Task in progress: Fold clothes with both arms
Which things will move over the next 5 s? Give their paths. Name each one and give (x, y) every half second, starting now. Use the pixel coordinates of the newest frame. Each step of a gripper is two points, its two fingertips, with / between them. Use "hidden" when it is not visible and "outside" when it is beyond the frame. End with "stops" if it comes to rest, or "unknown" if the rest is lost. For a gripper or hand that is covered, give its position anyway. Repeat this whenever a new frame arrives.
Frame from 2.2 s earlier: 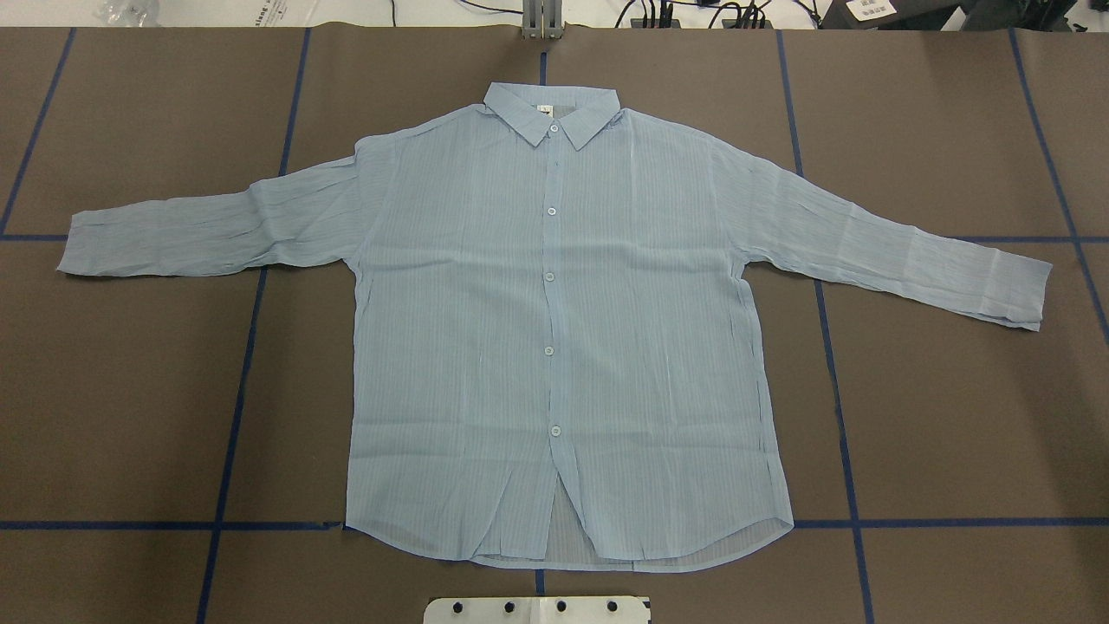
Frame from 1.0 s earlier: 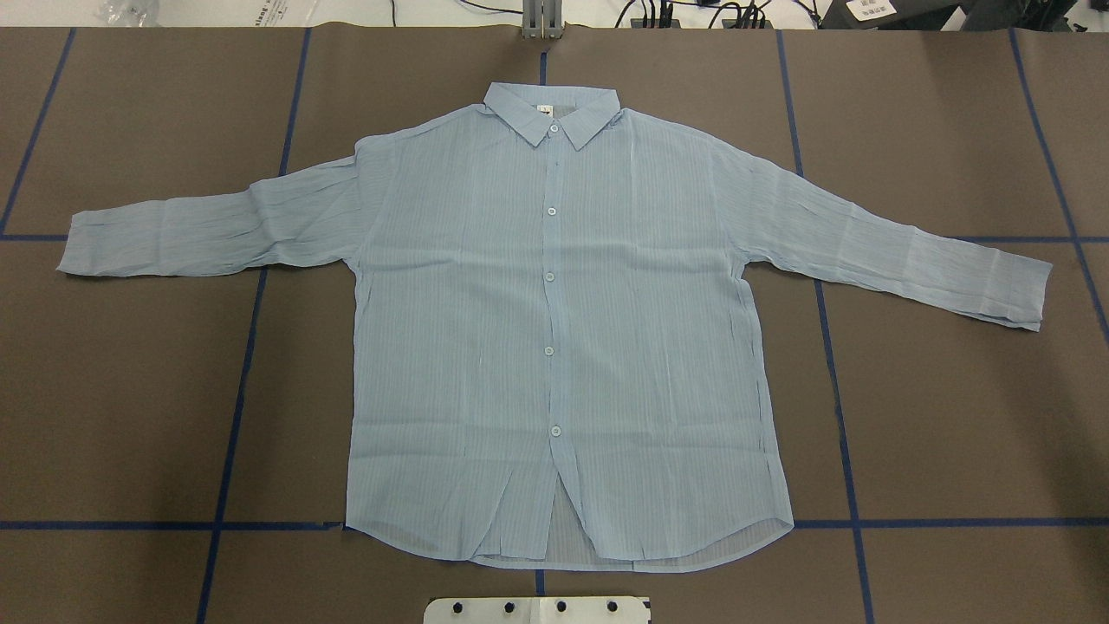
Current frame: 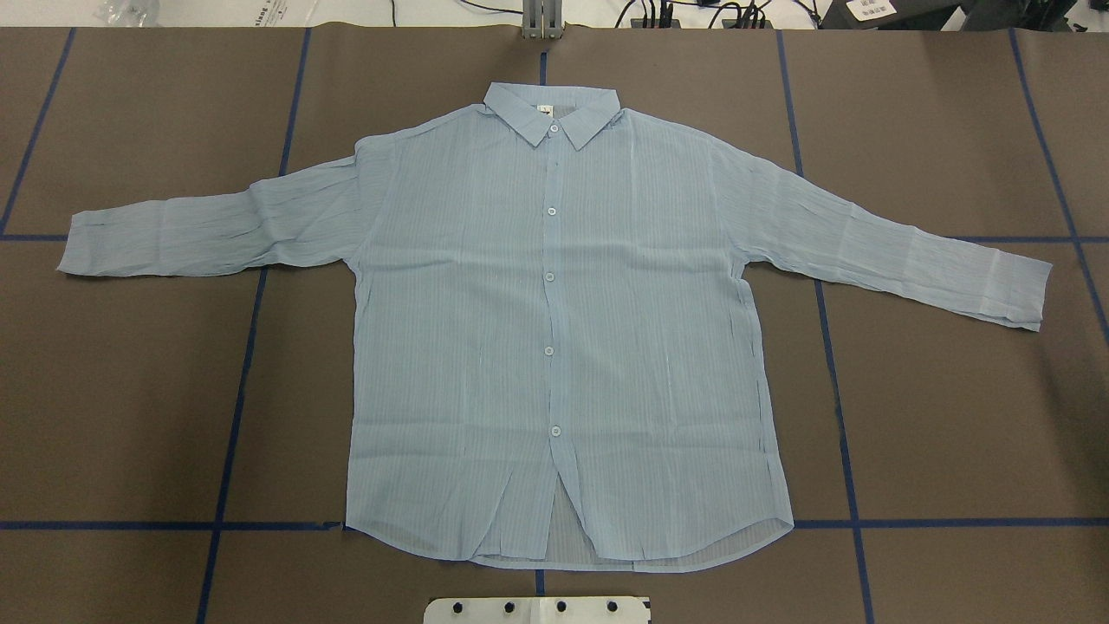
robot's right gripper: (1105, 240)/outside (1040, 264)/(1091, 256) (1024, 259)/(1064, 253) (1021, 266)/(1051, 260) (1031, 272)/(1047, 269) (1031, 253)/(1031, 253) (1001, 194)/(1001, 194) (912, 114)/(912, 114) (722, 94)/(722, 94) (582, 96)/(582, 96) (521, 133)/(521, 133)

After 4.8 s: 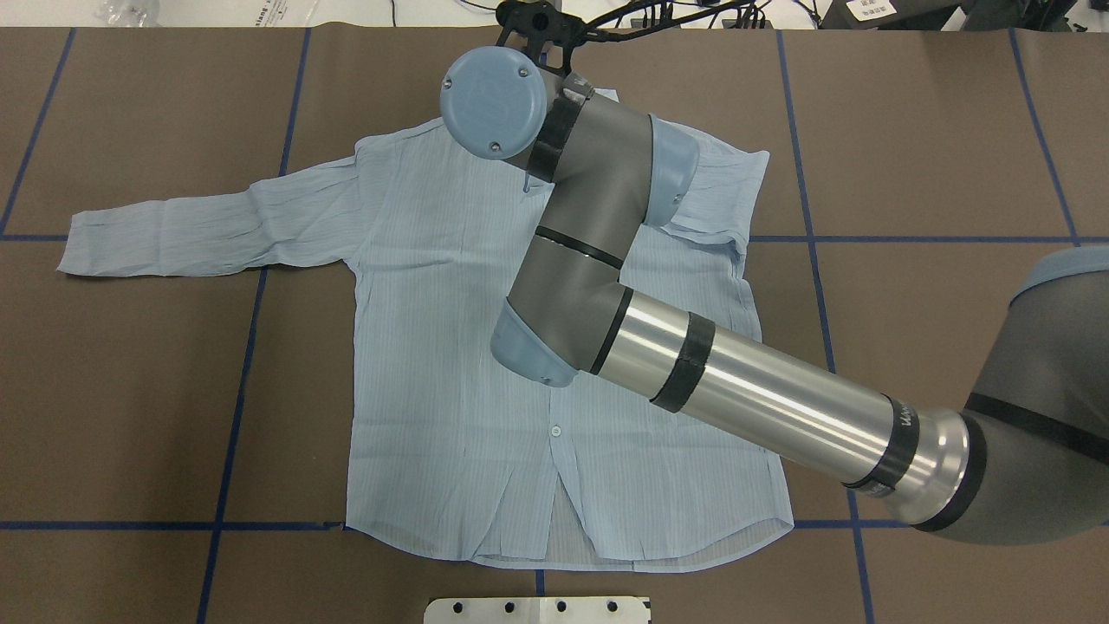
robot's left gripper: outside outside outside outside outside outside outside outside (27, 235)/(63, 239) (59, 247)/(84, 249) (60, 259)/(85, 261)
robot's right gripper: (539, 124)/(539, 124) (494, 136)/(494, 136) (463, 159)/(463, 159) (460, 165)/(472, 167) (418, 139)/(480, 152) (481, 100)/(550, 113) (637, 84)/(709, 90) (832, 78)/(904, 74) (909, 84)/(979, 78) (914, 85)/(985, 79) (920, 90)/(991, 84)

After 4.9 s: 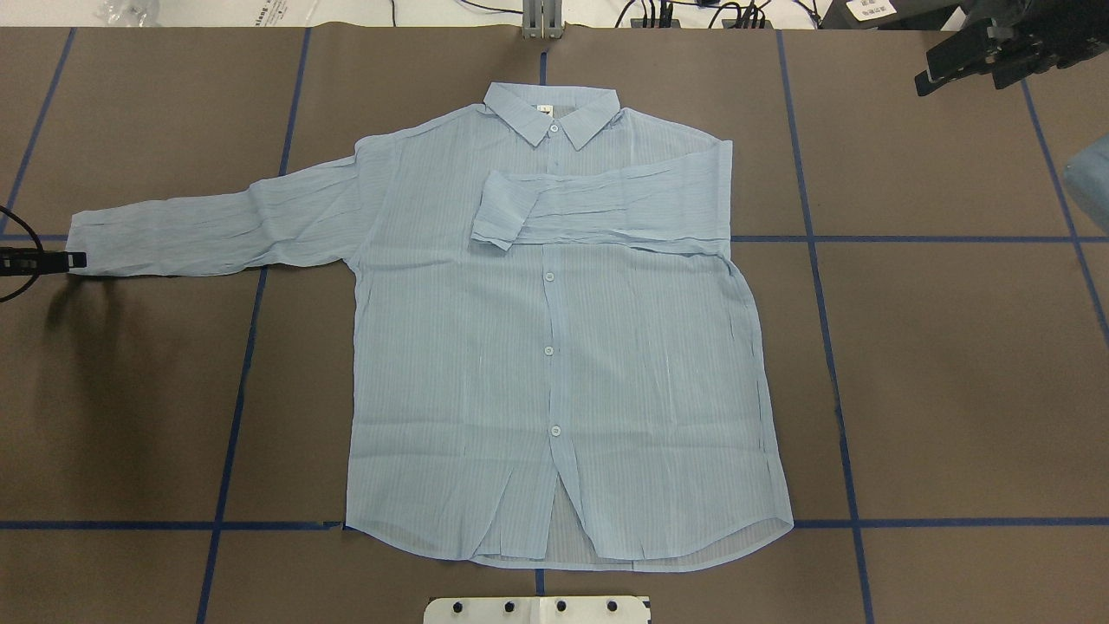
light blue button-up shirt: (530, 322) (530, 322) (530, 322) (531, 322) (532, 322) (537, 322) (547, 325) (556, 329) stops
robot's left gripper: (61, 259)/(86, 260) (56, 264)/(81, 266) (56, 267)/(81, 269) (70, 269)/(74, 269) (95, 253)/(95, 253) (164, 190)/(164, 190) (341, 128)/(341, 128) (514, 159)/(515, 159) (580, 195)/(581, 195) (611, 227)/(611, 227) (623, 267)/(643, 264)

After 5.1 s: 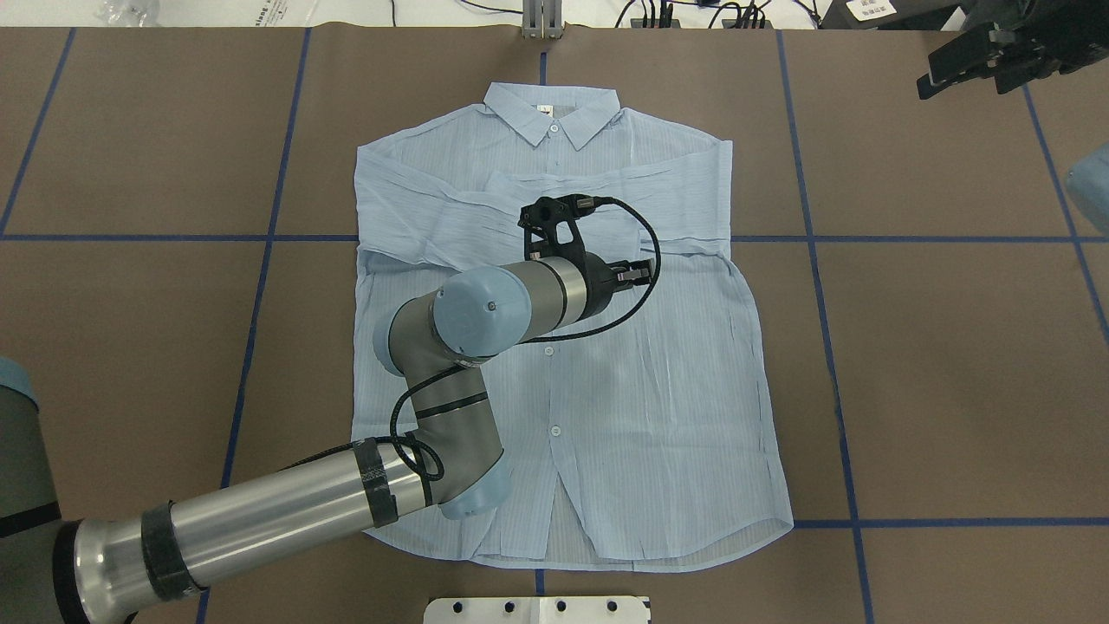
robot's left gripper: (623, 271)/(652, 267) (592, 283)/(651, 279) (482, 299)/(543, 307) (366, 351)/(427, 361) (311, 442)/(373, 449) (329, 504)/(376, 506) (346, 512)/(359, 512) (358, 519)/(371, 520) (370, 521)/(375, 521) stops
robot's right gripper: (921, 93)/(992, 88) (888, 106)/(961, 107) (764, 197)/(837, 207) (737, 317)/(810, 328) (750, 377)/(821, 386) (752, 379)/(823, 388) (751, 381)/(822, 390) (751, 382)/(822, 391) (751, 383)/(822, 392) (752, 393)/(820, 401) (759, 440)/(821, 450)

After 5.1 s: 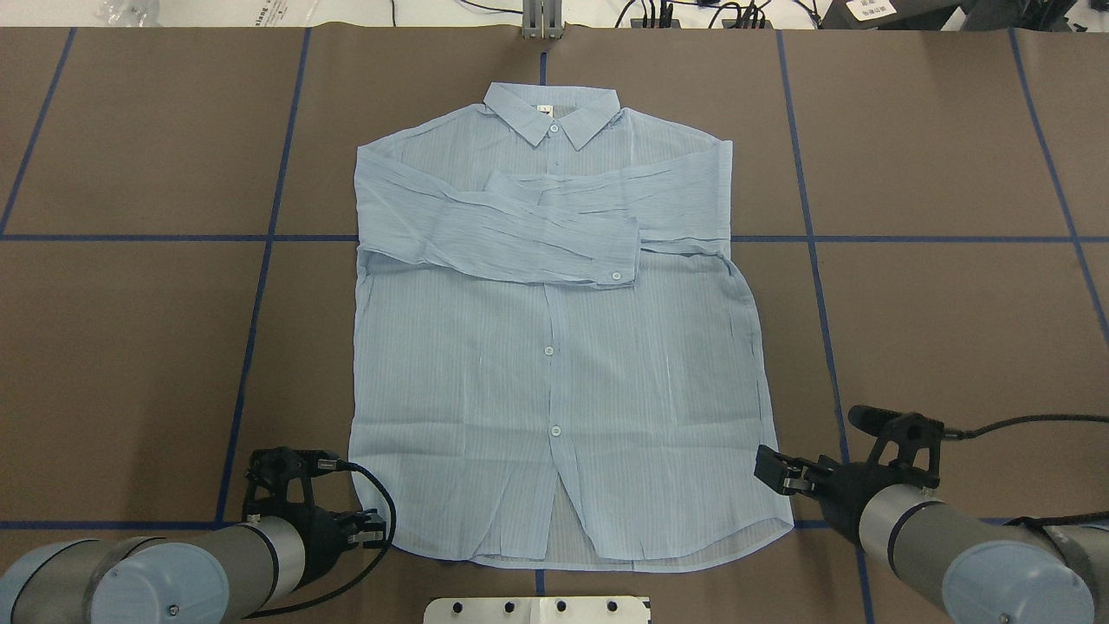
light blue button-up shirt: (560, 333) (560, 333) (560, 333) (560, 333) (560, 333) (560, 333) (560, 333) (560, 333) (559, 350) (557, 370) (554, 344)
robot's left gripper: (375, 515)/(375, 515) (376, 508)/(376, 509) (376, 506)/(376, 506) (375, 506)/(376, 506) (375, 505)/(375, 505) (375, 503)/(375, 503) (375, 501)/(375, 501) (376, 500)/(376, 500) (344, 526)/(345, 526) (324, 507)/(325, 507) (357, 304)/(357, 304)
robot's right gripper: (759, 450)/(819, 461) (773, 493)/(812, 500) (775, 512)/(809, 517) (774, 516)/(805, 520) (774, 517)/(803, 520) (764, 519)/(787, 521) (765, 518)/(766, 518) (771, 512)/(771, 512) (789, 549)/(789, 549) (789, 522)/(790, 522) (747, 371)/(747, 371)

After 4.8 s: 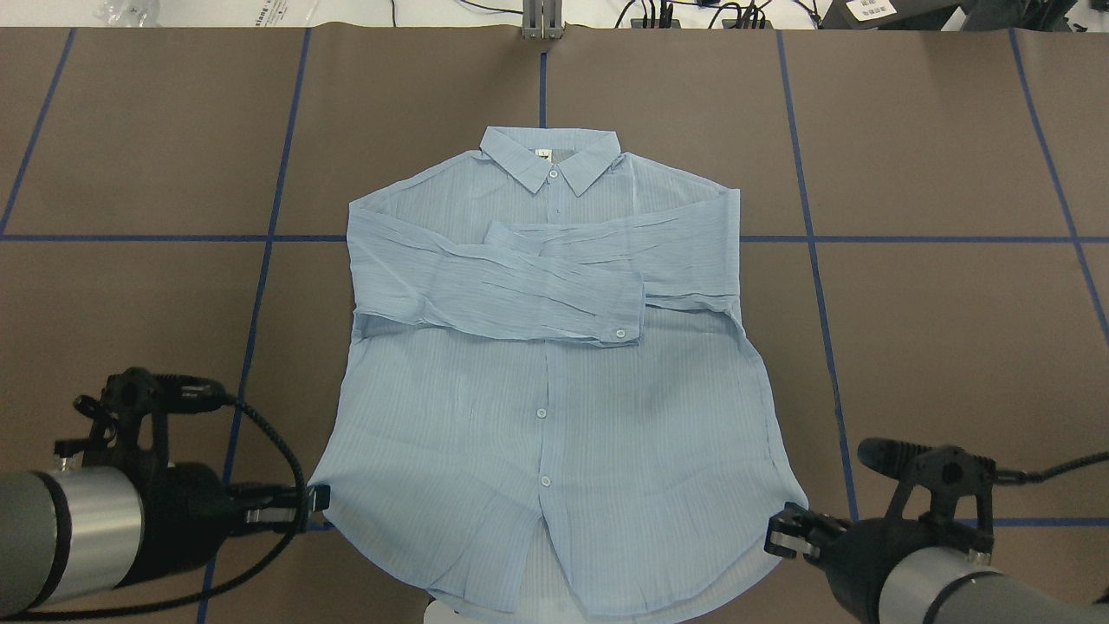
light blue button-up shirt: (556, 383) (550, 281) (551, 262) stops
robot's left gripper: (347, 388)/(348, 388) (353, 205)/(353, 205) (372, 161)/(373, 161) (374, 164)/(374, 164) (372, 160)/(373, 160) (371, 165)/(373, 165) (350, 161)/(385, 172) (304, 186)/(361, 204) (325, 271)/(381, 284) (354, 310)/(392, 317) (376, 322)/(376, 322)
robot's right gripper: (764, 435)/(764, 435) (737, 272)/(738, 273) (737, 188)/(737, 188) (736, 188)/(736, 188) (737, 183)/(737, 183) (733, 181)/(734, 181) (727, 159)/(774, 164) (733, 151)/(799, 157) stops

